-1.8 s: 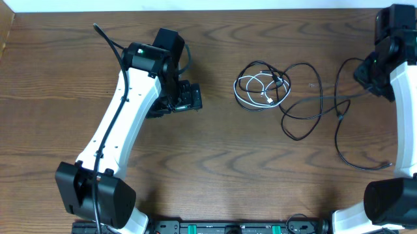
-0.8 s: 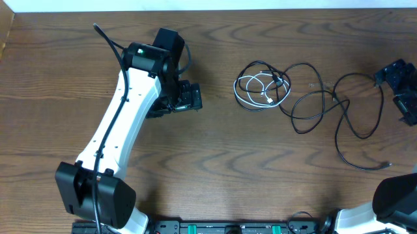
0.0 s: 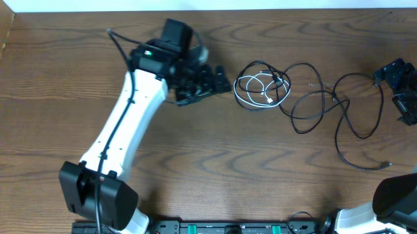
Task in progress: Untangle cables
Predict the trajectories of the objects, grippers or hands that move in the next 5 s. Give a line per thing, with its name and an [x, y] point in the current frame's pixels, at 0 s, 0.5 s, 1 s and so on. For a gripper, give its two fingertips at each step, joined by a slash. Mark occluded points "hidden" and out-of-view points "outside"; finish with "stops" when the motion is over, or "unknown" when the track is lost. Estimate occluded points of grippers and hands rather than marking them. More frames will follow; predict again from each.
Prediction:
long black cable: [332, 109] [332, 109] [332, 109] [332, 109] [333, 110] [320, 113] [308, 116] [268, 117] [223, 119] [205, 120] [205, 120]
left gripper: [221, 68]/[229, 90] [263, 69]/[273, 86] [296, 92]/[270, 117] [295, 99]/[267, 124] [296, 117]/[288, 125] [298, 98]/[292, 107] [299, 79]/[296, 89] [236, 59]/[233, 71] [144, 64]/[133, 85] [151, 67]/[149, 90] [207, 79]/[207, 101]

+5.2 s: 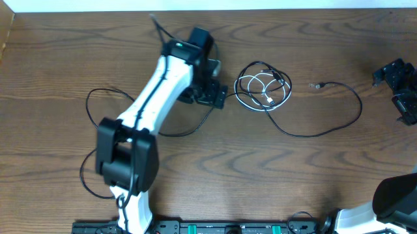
long black cable: [205, 120] [205, 120] [208, 122] [210, 109] [189, 98] [144, 98] [105, 83] [97, 79] [102, 84] [99, 83] [98, 83]
left gripper: [225, 86]/[221, 108] [233, 92]/[227, 110] [226, 98]/[223, 106] [225, 75]/[223, 83] [212, 36]/[210, 43] [114, 24]/[113, 34] [68, 5]/[67, 12] outside [20, 39]/[20, 45] [66, 66]/[66, 73] [79, 95]/[82, 111]

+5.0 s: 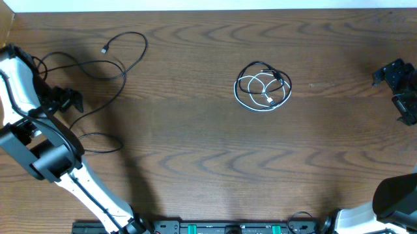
long black cable: [98, 83] [97, 83] [85, 64] [73, 44] [80, 45] [89, 50] [90, 49] [91, 48] [95, 49] [99, 50] [100, 49]
left gripper: [79, 95]/[82, 111] [84, 107]/[88, 117] [43, 55]/[45, 63] [1, 3]/[3, 9] [32, 29]/[33, 46] [73, 49]/[74, 83] [79, 55]/[76, 84] [83, 47]/[83, 57] [87, 39]/[89, 49] [91, 31]/[95, 40] [103, 10]/[106, 26]

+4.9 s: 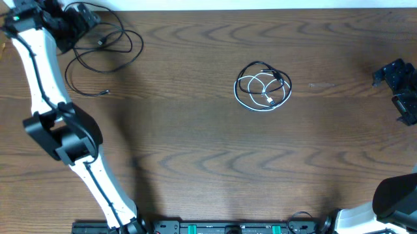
short black cable: [263, 84] [263, 84] [263, 84] [263, 84] [263, 84] [264, 84] [264, 84] [273, 78] [270, 59] [254, 48] [243, 51]
white cable: [263, 92] [263, 92] [263, 92] [263, 92] [263, 92] [264, 93] [263, 95] [266, 89] [264, 77] [255, 74] [251, 78]
left gripper: [90, 10]/[99, 21] [145, 17]/[133, 42] [236, 53]/[226, 74] [282, 80]/[268, 98] [290, 87]/[276, 104] [284, 87]/[274, 100] [283, 84]/[276, 92] [286, 63]/[279, 68] [275, 29]/[267, 31] [260, 16]/[253, 17] [254, 28]/[247, 28]

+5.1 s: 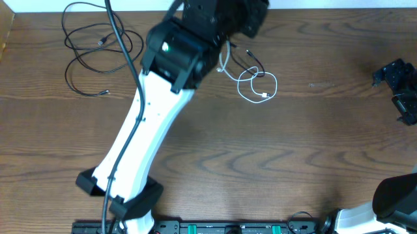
short black cable: [240, 52] [248, 55] [240, 60] [228, 66] [191, 72] [159, 74] [141, 93] [130, 105] stops
white cable: [250, 79] [251, 83] [252, 89] [252, 93] [244, 92] [238, 90] stops
left gripper: [253, 31]/[245, 31] [259, 35]/[251, 35] [240, 47]/[232, 46] [234, 40]/[226, 39] [193, 29]/[186, 30] [140, 18]/[131, 24] [145, 28]/[127, 45] [170, 41]/[141, 66] [208, 54]/[176, 86] [216, 59]/[194, 98] [218, 62]/[199, 101]

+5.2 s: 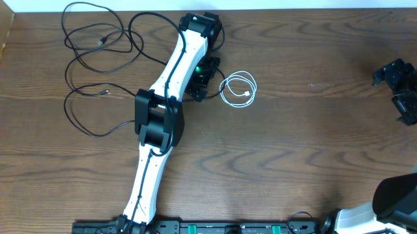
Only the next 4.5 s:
left gripper: [219, 61]/[201, 101] [222, 69]/[193, 104] [226, 65]/[193, 99] [219, 55]/[184, 93] [212, 54]/[182, 95] [211, 63]/[189, 102] [210, 71]/[196, 110] [211, 80]/[201, 112] [212, 88]/[205, 111] [213, 96]/[208, 111]

